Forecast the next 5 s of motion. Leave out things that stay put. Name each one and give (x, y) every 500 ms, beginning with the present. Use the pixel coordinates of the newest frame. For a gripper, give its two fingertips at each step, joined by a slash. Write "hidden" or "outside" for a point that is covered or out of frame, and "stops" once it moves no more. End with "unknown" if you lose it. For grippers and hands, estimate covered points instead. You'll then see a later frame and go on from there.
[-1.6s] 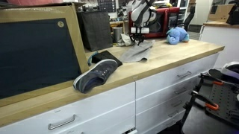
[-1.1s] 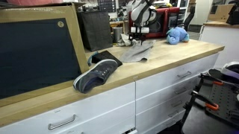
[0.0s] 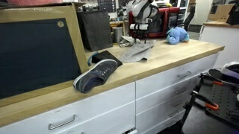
gripper: (145, 43)/(136, 42) (146, 41)/(137, 40) (145, 42)/(138, 40) (149, 41)/(141, 40) (152, 43)/(144, 42) (157, 42)/(149, 42) (164, 42)/(154, 43) (162, 46)/(152, 45) (157, 39)/(146, 37) (155, 37)/(144, 34) (150, 42)/(140, 39)

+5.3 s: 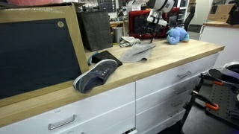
grey cloth: (138, 52) (138, 52) (139, 52) (139, 52) (140, 52) (144, 51) (148, 51) stops
gripper: (151, 42)/(141, 40) (154, 43)/(144, 41) (156, 44)/(146, 43) (157, 45)/(150, 45) (155, 46)/(153, 46) (159, 45)/(159, 46) (168, 46)/(167, 46) (172, 39)/(165, 40) (161, 38)/(151, 36) (155, 41)/(145, 39) (150, 40)/(141, 39)

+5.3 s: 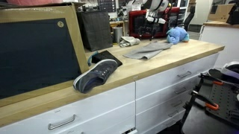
gripper: (150, 41)/(141, 40) (149, 40)/(141, 39) (151, 41)/(145, 41) (150, 42)/(146, 42) (152, 42)/(148, 42) (152, 43)/(149, 43) (150, 44)/(146, 44) (153, 43)/(152, 43) (152, 43)/(152, 43) (151, 41)/(148, 40) (151, 41)/(146, 40)

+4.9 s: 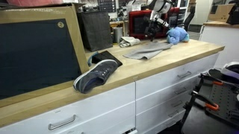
gripper: (151, 41)/(146, 40) (152, 42)/(147, 40) (152, 41)/(148, 39) (154, 41)/(151, 40) (153, 41)/(151, 40) (152, 42)/(150, 40) (152, 42)/(151, 41) (153, 43)/(152, 41) (152, 44)/(152, 43) (155, 42)/(155, 41) (158, 43)/(158, 42)

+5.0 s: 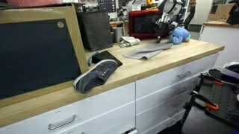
gripper: (158, 43)/(158, 42) (159, 42)/(159, 40) (159, 44)/(159, 41) (155, 46)/(154, 43) (151, 43)/(150, 41) (154, 44)/(152, 42) (153, 44)/(151, 42) (152, 41)/(150, 39) (152, 41)/(149, 39) (151, 42)/(149, 41) (150, 42)/(150, 41)

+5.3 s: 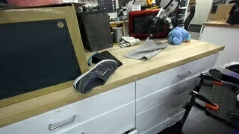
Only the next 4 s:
gripper: (150, 40)/(150, 40) (153, 37)/(153, 37) (154, 37)/(152, 35) (155, 31)/(153, 27) (155, 29)/(153, 25) (155, 30)/(153, 26) (155, 29)/(154, 25) (156, 26)/(158, 21) (149, 27)/(149, 24)

